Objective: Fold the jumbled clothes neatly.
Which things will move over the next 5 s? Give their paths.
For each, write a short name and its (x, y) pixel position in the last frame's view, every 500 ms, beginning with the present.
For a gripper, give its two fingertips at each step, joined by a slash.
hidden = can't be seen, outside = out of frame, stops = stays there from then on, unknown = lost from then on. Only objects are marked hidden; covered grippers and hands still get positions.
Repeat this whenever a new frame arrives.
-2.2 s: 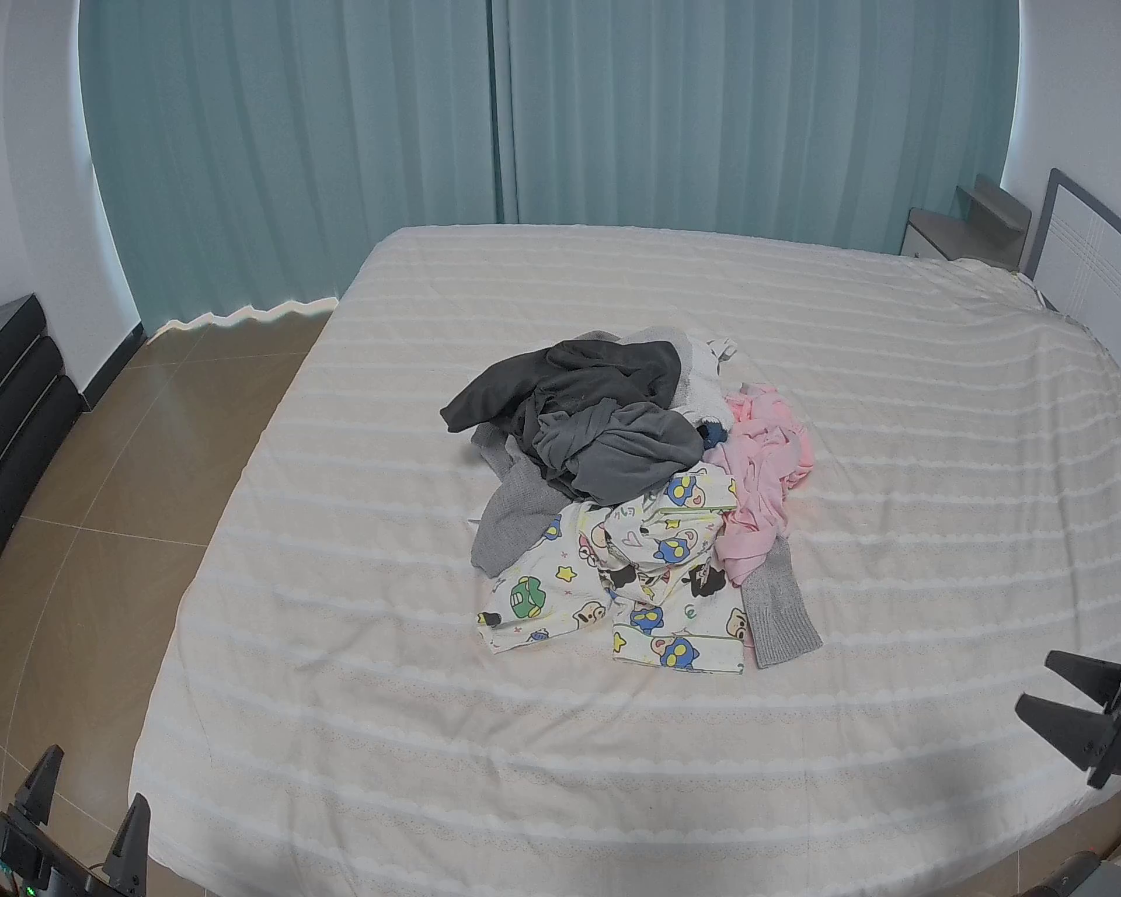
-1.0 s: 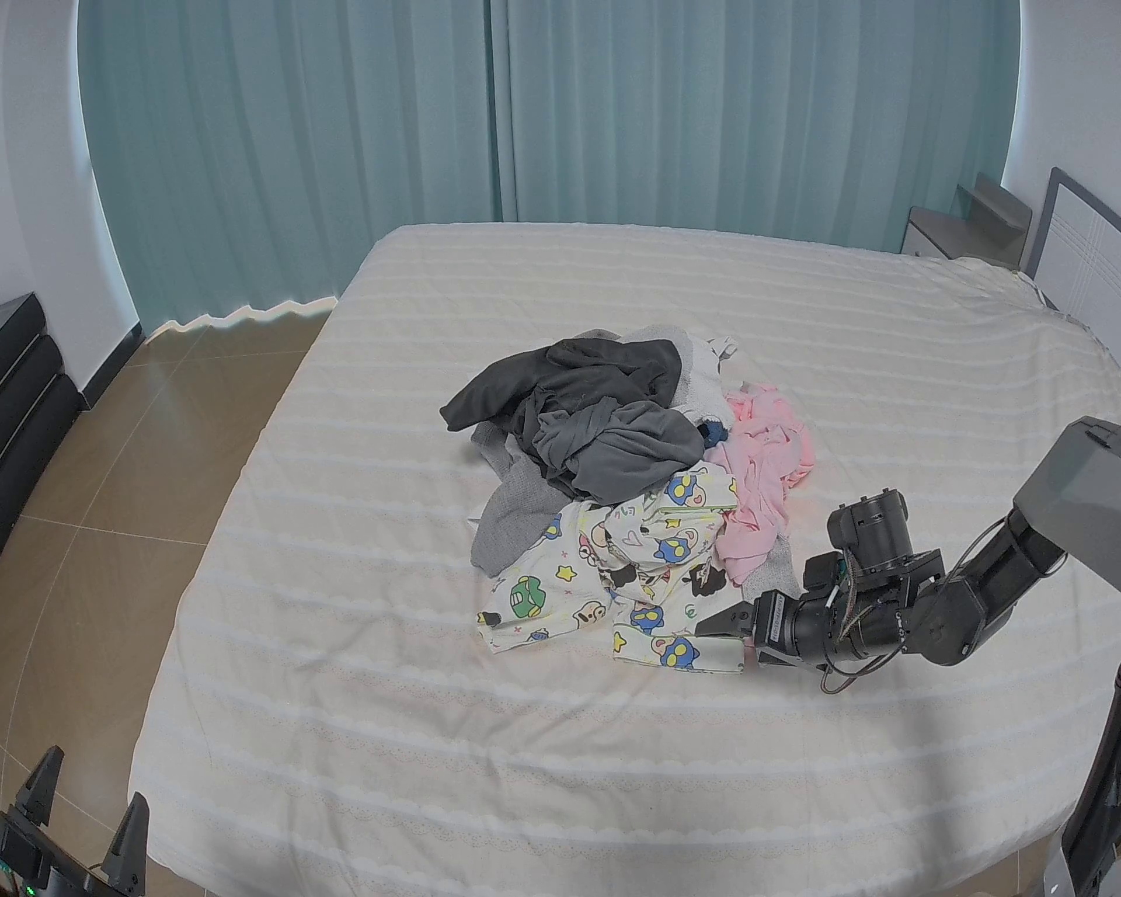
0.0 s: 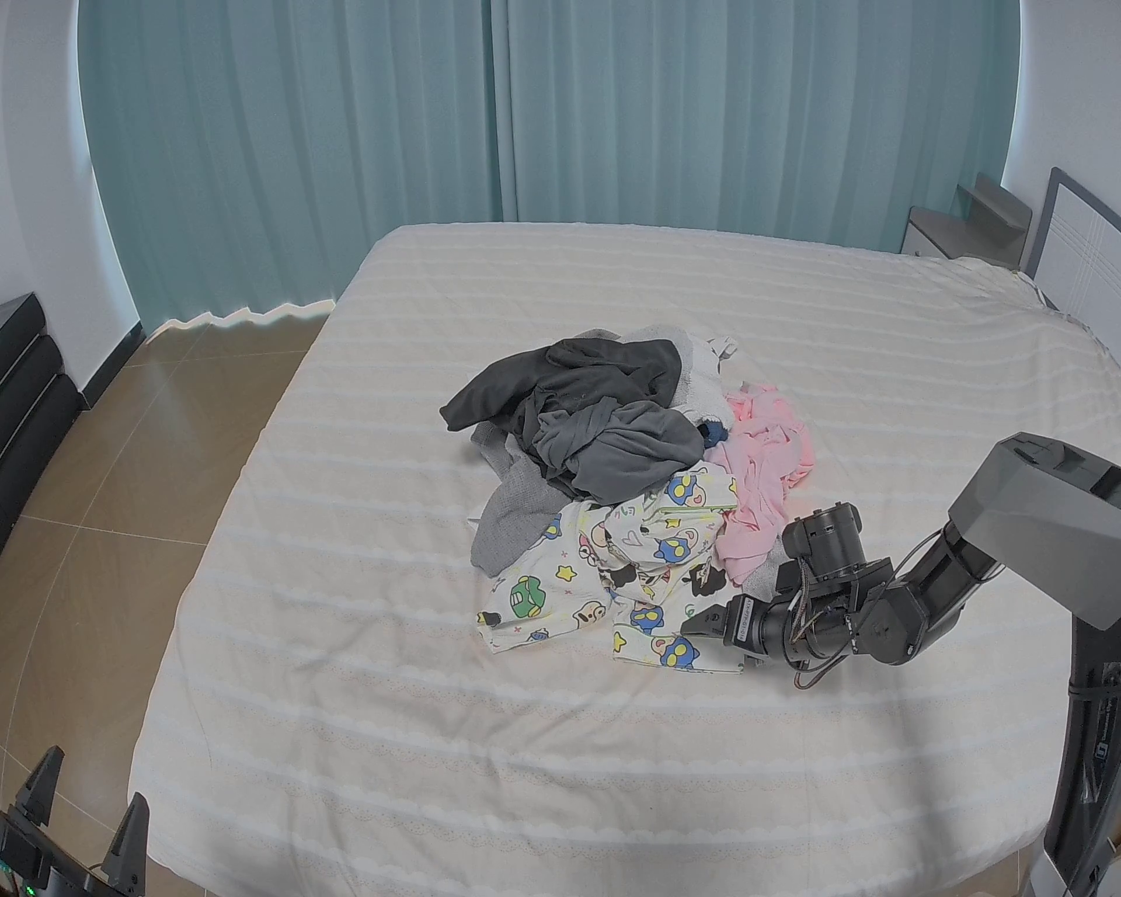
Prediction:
white cartoon-print pajama shirt: (622, 573) (622, 573) (622, 573) (624, 574) (634, 581) (645, 587) (663, 587) (687, 586) (703, 576) (697, 559) (691, 541)
robot's left gripper: (59, 755)/(136, 801) (58, 755)/(134, 800) (58, 755)/(134, 799) (58, 755)/(134, 799) (57, 754)/(135, 800) (56, 753)/(136, 802) outside/(66, 784) (81, 646)/(166, 772) (291, 721)/(354, 834) (398, 688)/(463, 780) (451, 667)/(533, 731)
robot's right gripper: (683, 619)/(747, 643) (665, 614)/(731, 636) (655, 615)/(708, 631) (691, 638)/(695, 639) (719, 660)/(723, 660) (751, 660)/(755, 660) (792, 626)/(796, 625) (815, 553)/(818, 551) (817, 413)/(819, 412) (777, 320)/(780, 320) (718, 296)/(721, 298)

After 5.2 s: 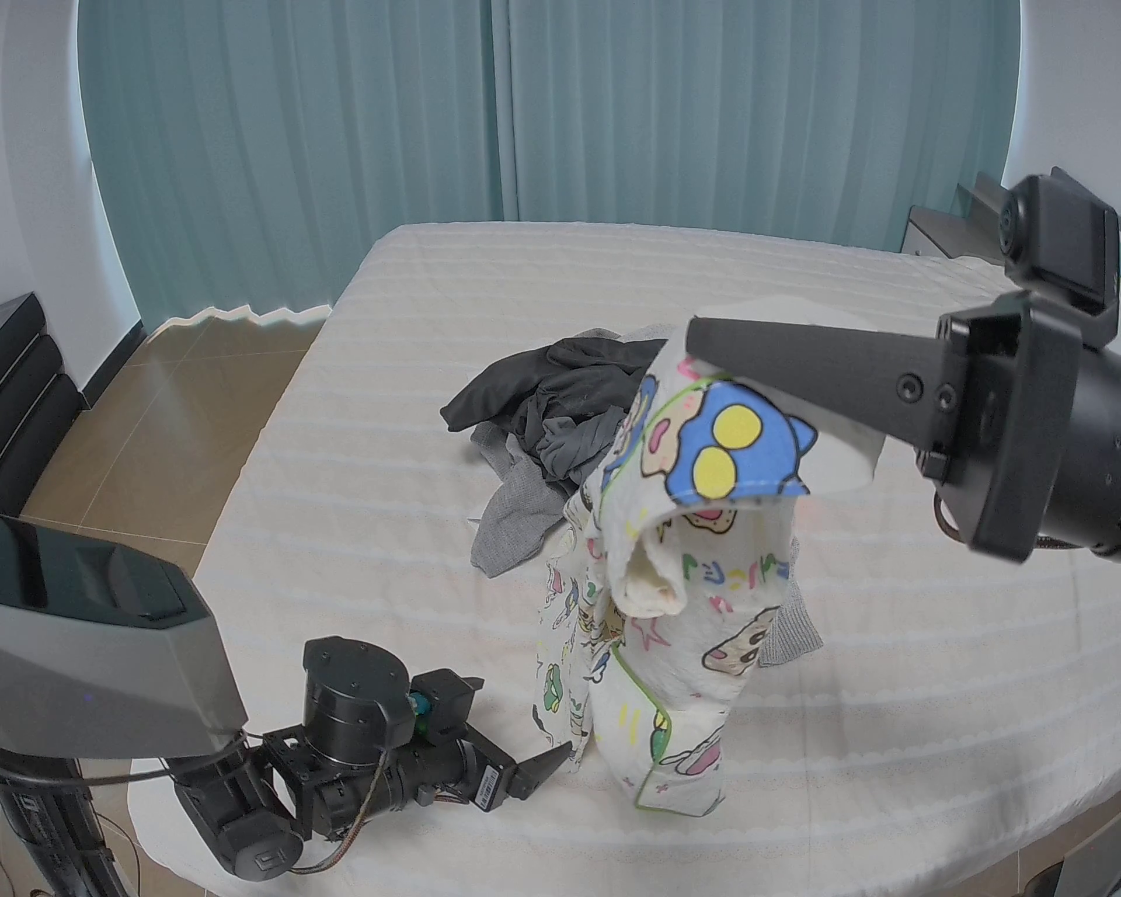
white cartoon-print pajama shirt: (688, 534) (688, 527) (691, 517) (693, 511) (703, 504) (737, 535) (716, 517) (681, 485) (651, 407) stops
robot's left gripper: (478, 681)/(562, 740) (500, 703)/(582, 760) (523, 682)/(606, 731) (540, 674)/(622, 716) (566, 679)/(600, 695) (556, 692)/(559, 693) (470, 536)/(475, 537) (351, 311)/(356, 310) (217, 156)/(223, 154) (189, 172)/(194, 170) (190, 186)/(195, 184)
robot's right gripper: (707, 290)/(711, 292) (705, 277)/(709, 279) (710, 257)/(714, 259) (712, 248)/(716, 251) (733, 233)/(736, 237) (840, 259)/(841, 262) (984, 321)/(984, 322) (1048, 268)/(1048, 271) (1097, 157)/(1096, 160) (1104, 165)/(1102, 168) (1106, 166)/(1105, 170)

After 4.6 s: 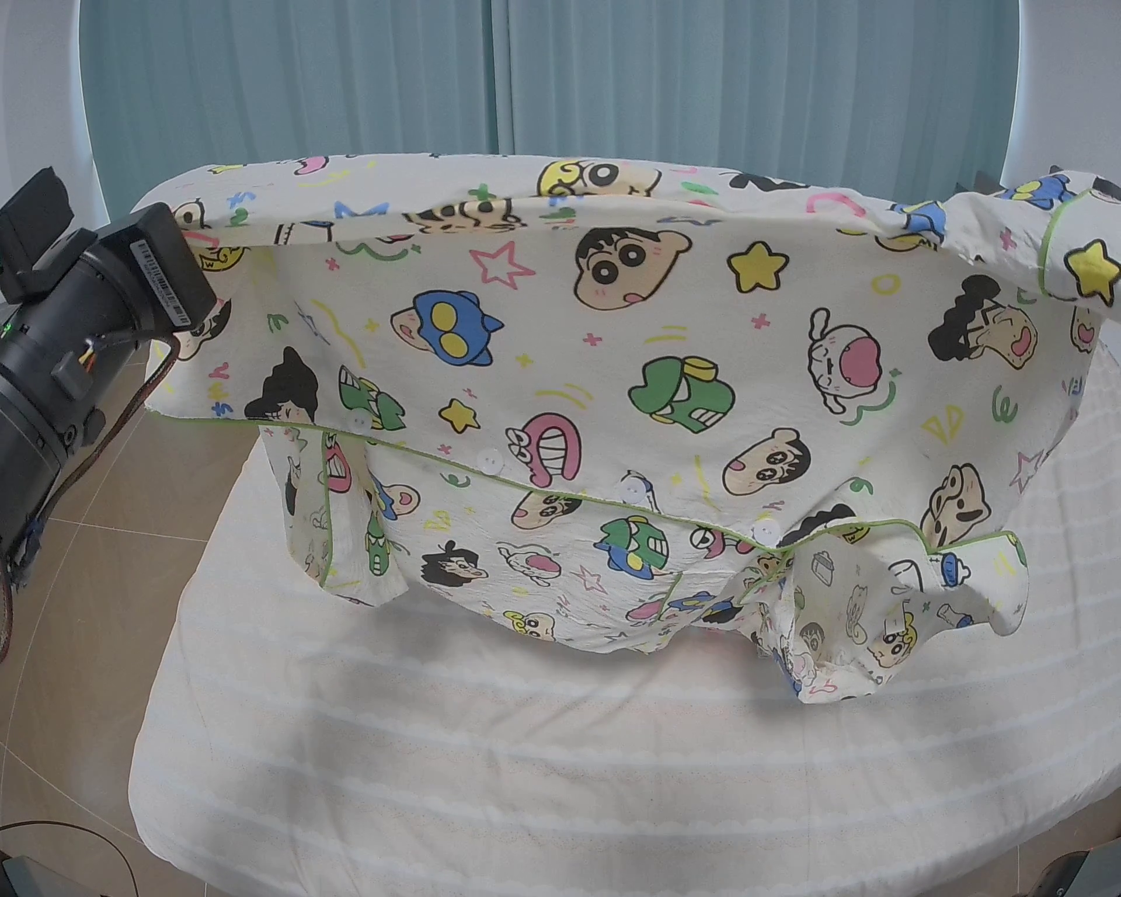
white cartoon-print pajama shirt: (645, 401) (643, 405) (642, 409) (642, 410) (643, 412) (640, 425) (640, 431) (641, 435) (641, 432) (644, 430) (651, 420)
robot's left gripper: (189, 177)/(195, 175) (187, 186)/(192, 184) (169, 176)/(173, 174) (168, 177)/(173, 174) (170, 178)/(175, 176) (173, 181)/(178, 178) (174, 184)/(179, 182) stops
robot's right gripper: (1103, 167)/(1102, 170) (1109, 167)/(1108, 171) outside outside outside outside outside outside outside outside outside

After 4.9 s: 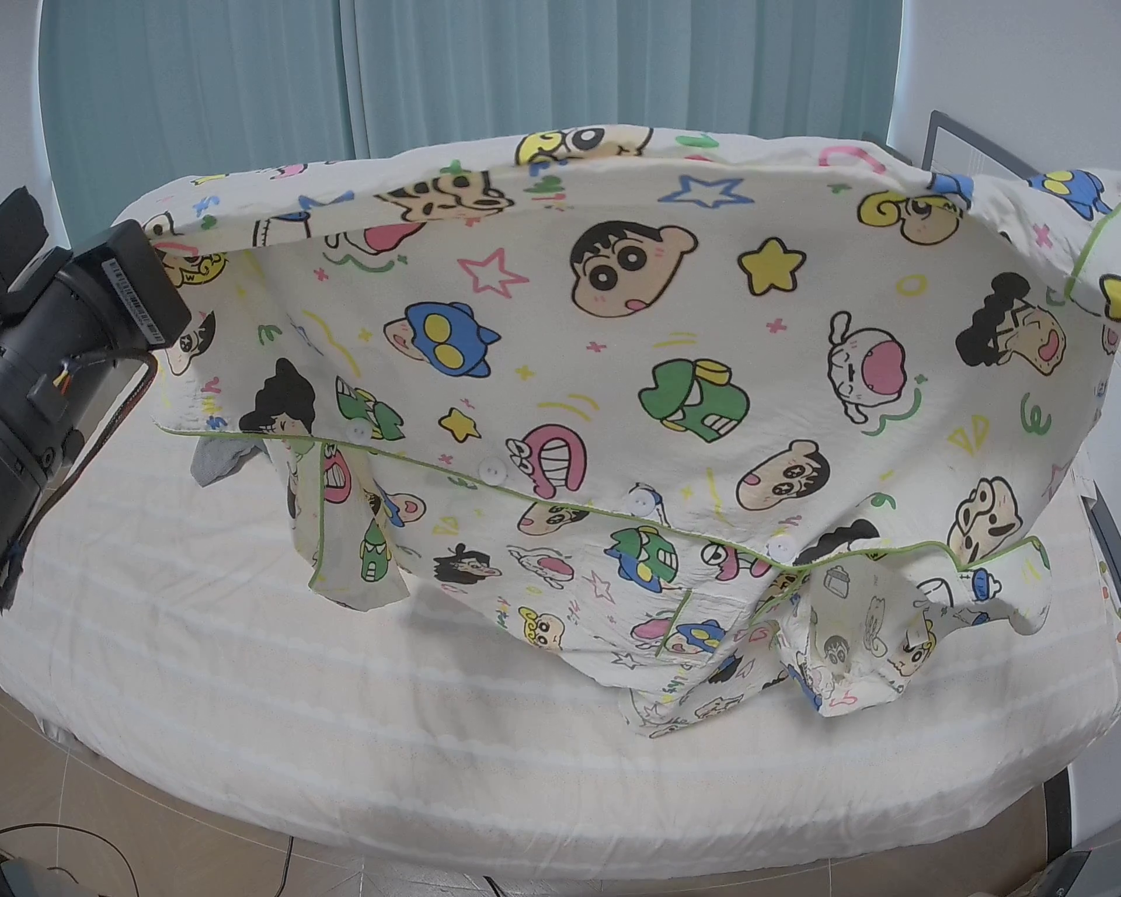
white cartoon-print pajama shirt: (648, 410) (662, 463) (669, 504) (672, 538) (674, 569) (674, 599) (669, 628) (655, 649) (646, 659) stops
robot's left gripper: (170, 189)/(175, 187) (188, 253)/(193, 251) (211, 378)/(216, 377) (256, 430)/(261, 430) (317, 427)/(322, 427) (381, 418)/(386, 418) (451, 447)/(455, 447) (476, 489)/(479, 488) (477, 490)/(481, 490) (472, 490)/(495, 488) (433, 478)/(508, 470)
robot's right gripper: outside outside outside (1076, 305)/(1075, 307) (1015, 288)/(1016, 290) (956, 288)/(958, 290) (893, 339)/(895, 341) (851, 400)/(853, 401) (817, 428)/(820, 430) (790, 431)/(814, 442) (773, 423)/(819, 453)

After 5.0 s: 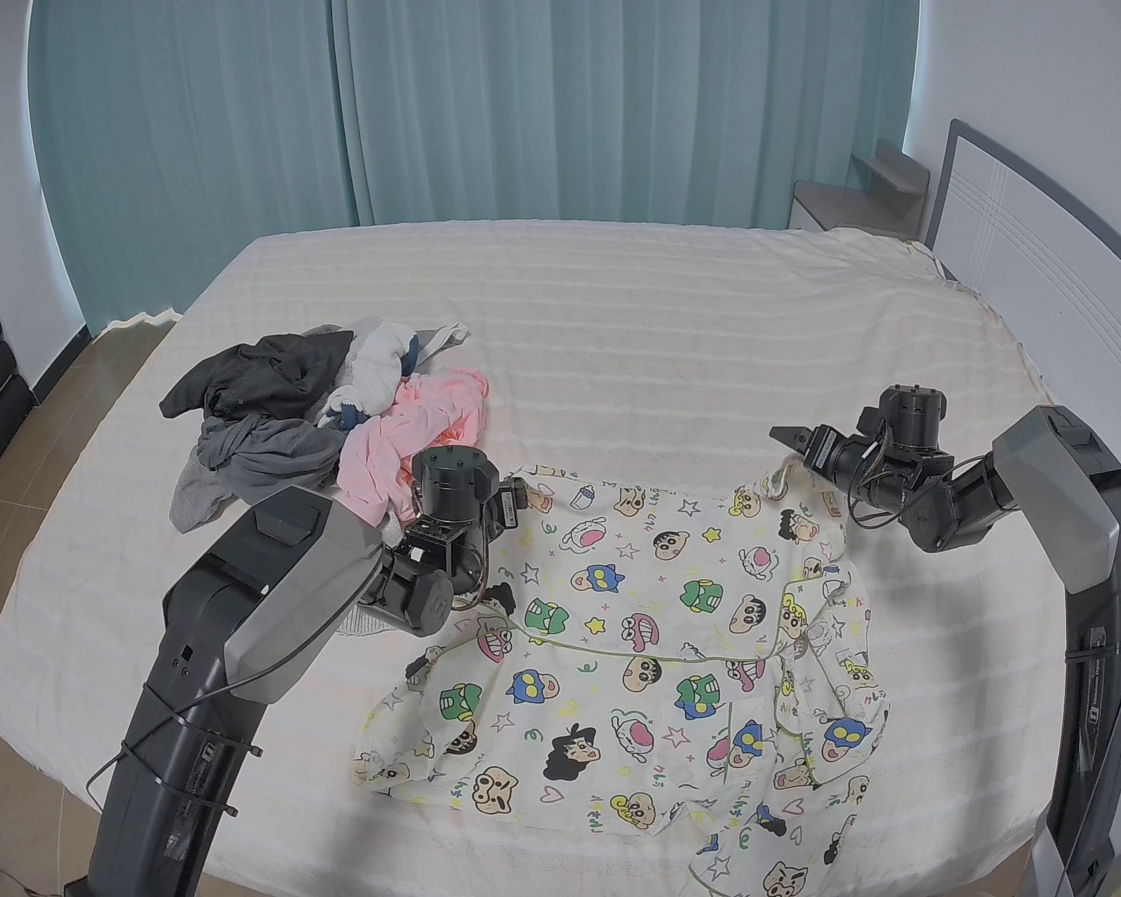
robot's left gripper: (433, 478)/(508, 470) (410, 470)/(483, 459) (394, 446)/(467, 434) (381, 453)/(457, 445) (377, 586)/(459, 593) (400, 696)/(483, 714) (410, 726)/(493, 735) (410, 720)/(488, 709) (422, 706)/(495, 687) (446, 692)/(449, 691) (418, 676)/(421, 675)
robot's right gripper: (773, 423)/(819, 453) (777, 380)/(819, 423) (788, 390)/(831, 435) (809, 424)/(856, 463) (855, 486)/(904, 518) (919, 577)/(963, 600) (942, 579)/(984, 598) (948, 574)/(990, 592) stops

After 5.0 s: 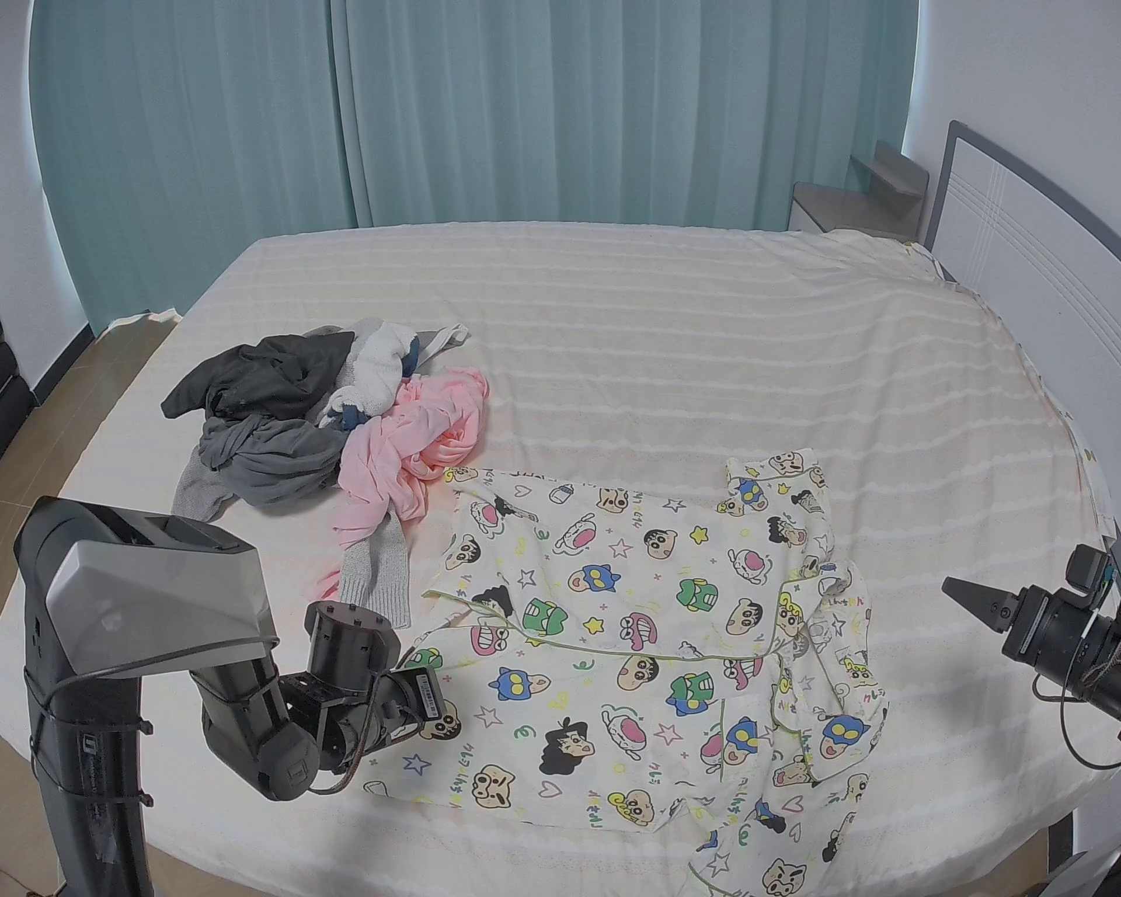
robot's left gripper: (418, 676)/(421, 675) (398, 667)/(401, 667) (396, 659)/(401, 659) (344, 645)/(421, 635) (314, 635)/(382, 601) (320, 675)/(382, 635) (328, 697)/(392, 662) stops
robot's right gripper: (949, 573)/(990, 591) (949, 573)/(991, 592) (949, 577)/(990, 596) (948, 581)/(990, 600) (911, 578)/(956, 599) (862, 619)/(908, 631) (837, 638)/(883, 651) (821, 639)/(858, 648) (849, 636)/(851, 637) (885, 603)/(888, 604) (904, 601)/(906, 602)

